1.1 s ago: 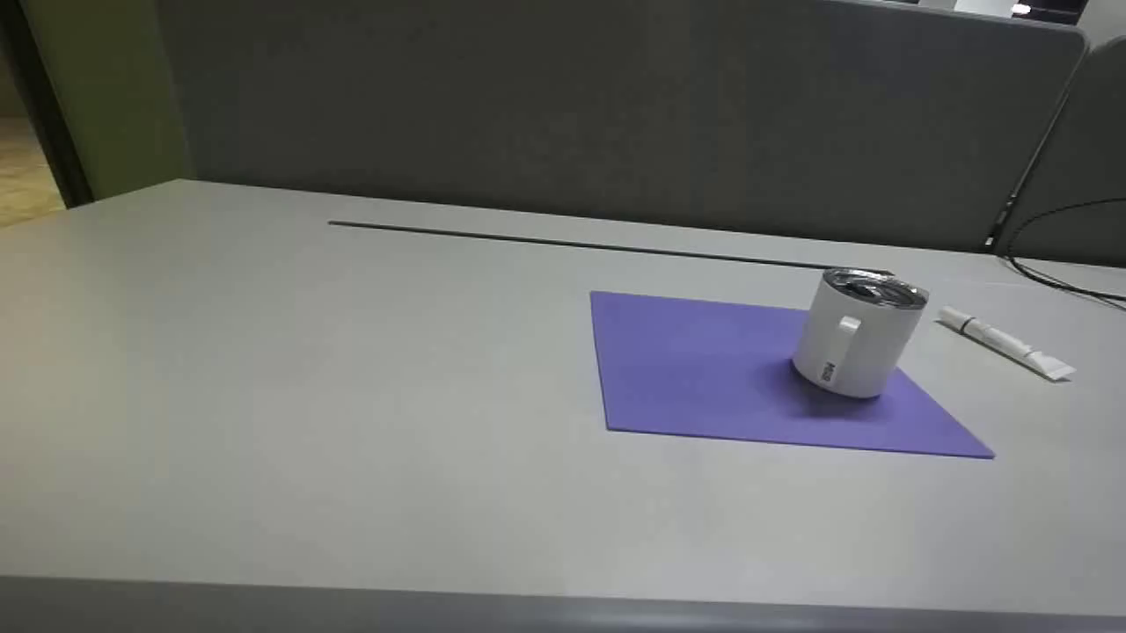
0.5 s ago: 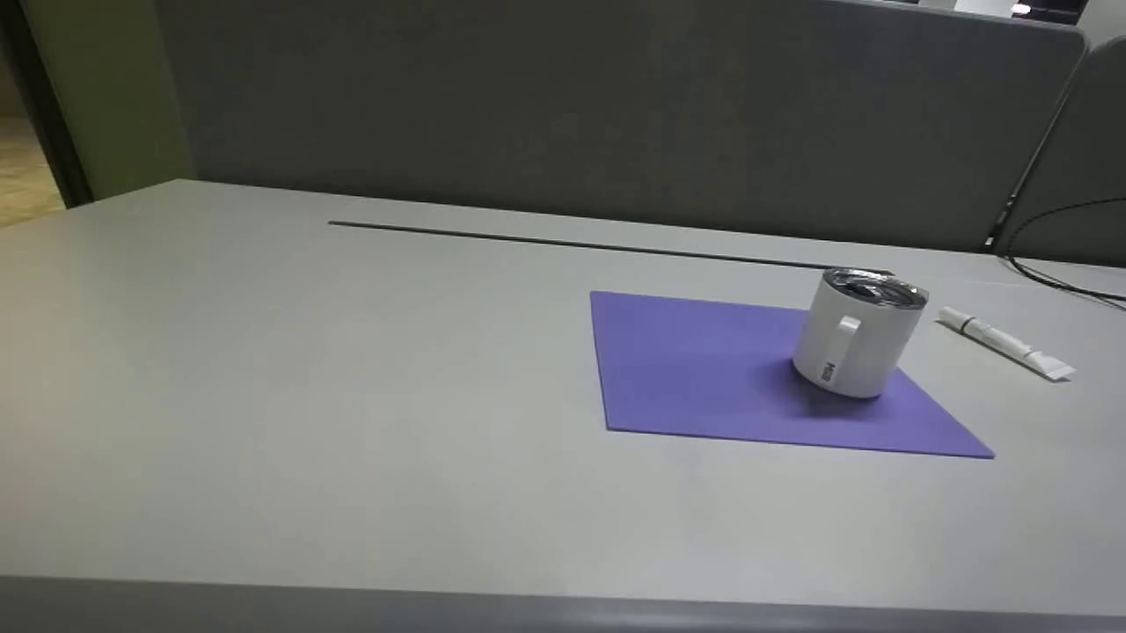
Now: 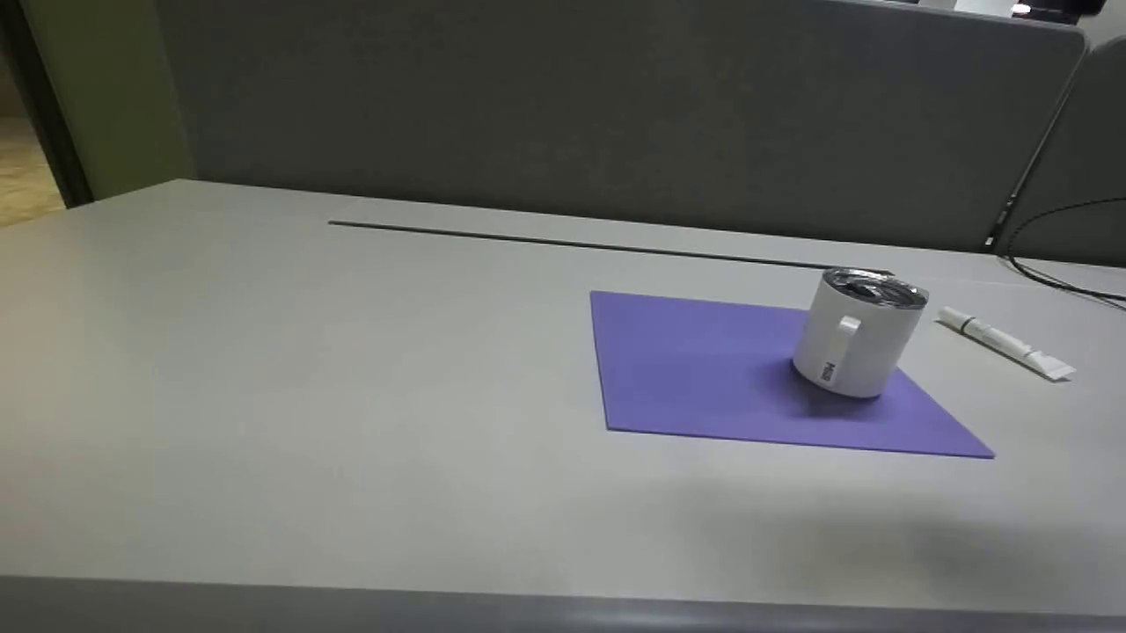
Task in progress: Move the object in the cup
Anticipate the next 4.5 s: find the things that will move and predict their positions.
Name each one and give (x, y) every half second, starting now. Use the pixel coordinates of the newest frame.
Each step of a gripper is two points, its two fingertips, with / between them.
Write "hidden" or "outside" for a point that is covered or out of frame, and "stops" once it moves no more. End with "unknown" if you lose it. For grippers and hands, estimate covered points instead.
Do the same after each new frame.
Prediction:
black robot gripper: (1024, 5)/(1086, 14) (938, 168)/(982, 169) (872, 223)/(883, 224) (867, 241)/(877, 243) (859, 273)/(870, 275) (853, 290)/(864, 292) (854, 290)/(865, 292) (862, 292)/(873, 293) (859, 288)/(871, 289) (883, 222)/(905, 224)

